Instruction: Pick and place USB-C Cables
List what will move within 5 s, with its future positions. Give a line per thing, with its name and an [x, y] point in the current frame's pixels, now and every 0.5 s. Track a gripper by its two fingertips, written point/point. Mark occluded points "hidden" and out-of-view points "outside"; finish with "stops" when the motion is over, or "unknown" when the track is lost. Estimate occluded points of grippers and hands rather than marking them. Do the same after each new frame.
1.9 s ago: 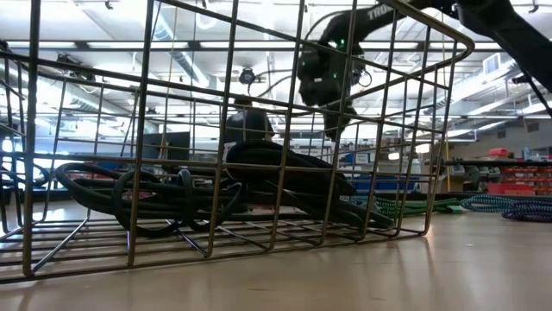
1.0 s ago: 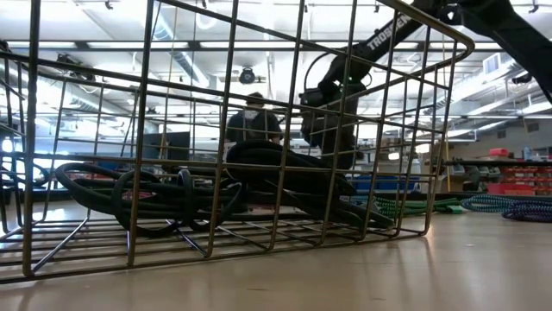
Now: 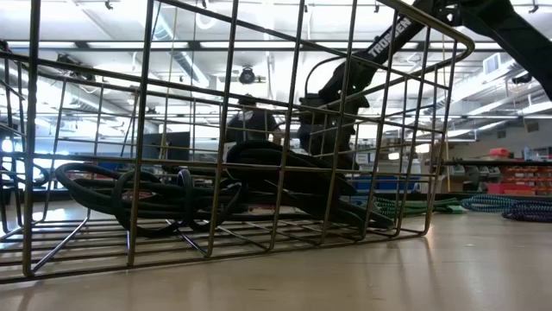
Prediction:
robot's right gripper: [313, 181]/[324, 190] [318, 174]/[328, 182] [317, 182]/[328, 190] [308, 185]/[319, 193] [310, 188]/[311, 189] [315, 182]/[322, 187] [314, 166]/[313, 168] [322, 167]/[321, 170] [291, 130]/[296, 140] [285, 136]/[291, 149] [294, 166]/[301, 175]

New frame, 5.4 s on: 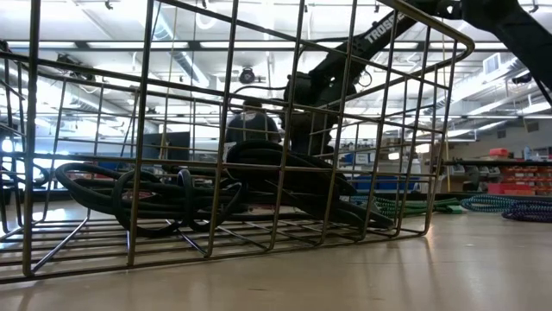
robot's right gripper: [290, 169]/[298, 176] [293, 174]/[303, 180] [311, 192]/[321, 196] [296, 184]/[307, 191] [297, 184]/[308, 190] [292, 181]/[300, 186] [296, 183]/[296, 184] [304, 202]/[304, 202] [342, 203]/[342, 203] [334, 183]/[334, 183] [348, 183]/[348, 183]

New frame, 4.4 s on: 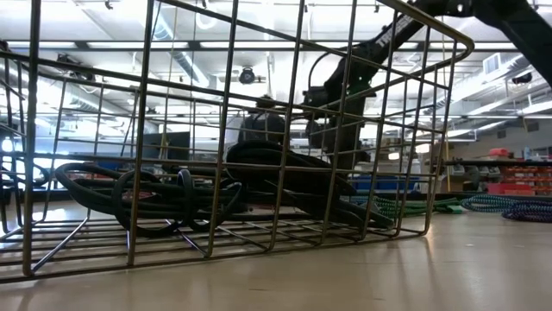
robot's right gripper: [336, 186]/[336, 186] [344, 181]/[345, 182] [344, 183]/[343, 181] [339, 186]/[336, 183] [332, 189]/[329, 186] [336, 202]/[333, 200] [333, 199]/[333, 199] [310, 115]/[310, 115] outside outside [259, 67]/[259, 69]

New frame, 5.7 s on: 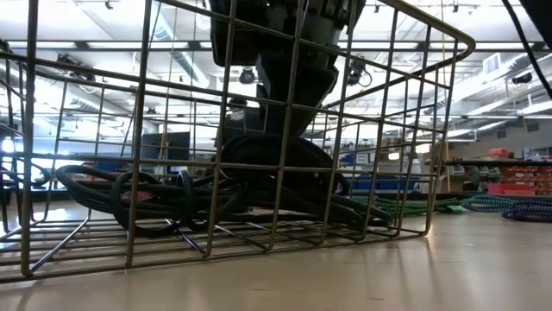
robot's right gripper: [268, 158]/[268, 159] [269, 154]/[267, 162] [260, 97]/[259, 111] [270, 54]/[269, 64] [309, 54]/[310, 56] [340, 34]/[342, 36] [337, 25]/[338, 28] [335, 24]/[337, 28] stops

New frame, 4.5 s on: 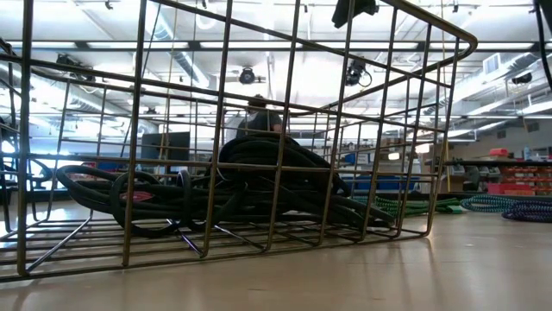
black braided cable: hidden hidden hidden hidden hidden hidden hidden hidden [144, 5] [194, 8] [174, 19]
robot's right gripper: [335, 22]/[337, 27] [333, 21]/[336, 26] [333, 21]/[336, 26] [333, 21]/[336, 26] [332, 20]/[335, 25] [332, 20]/[335, 25] [332, 20]/[335, 25] [332, 20]/[335, 25] [333, 22]/[336, 27] [337, 29]/[339, 32] [342, 36]/[345, 39]

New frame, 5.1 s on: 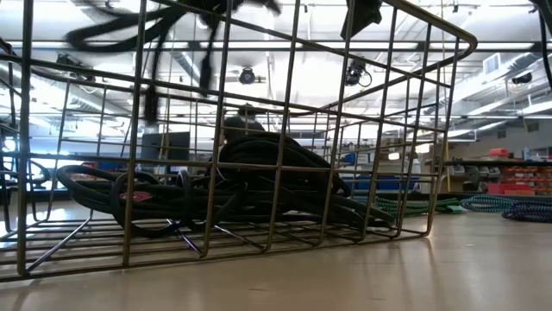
wire basket: [232, 143] [226, 140] [221, 138] [223, 137] [231, 136] [240, 136] stops
black braided cable: [168, 22] [149, 65] [129, 108] [143, 124] [158, 134] [168, 134] stops
robot's left gripper: outside [185, 62]/[189, 60] [165, 108]/[169, 107] [169, 150]/[173, 149] [180, 154]/[186, 153] [201, 116]/[235, 101] outside outside outside outside outside
robot's right gripper: [343, 36]/[345, 39] [343, 36]/[345, 39] [342, 36]/[345, 39] [342, 36]/[345, 39] [342, 36]/[345, 39] [342, 36]/[345, 39] [343, 37]/[345, 39] [344, 37]/[346, 40] [357, 51]/[361, 55] [409, 92]/[413, 98] [511, 92]/[517, 98]

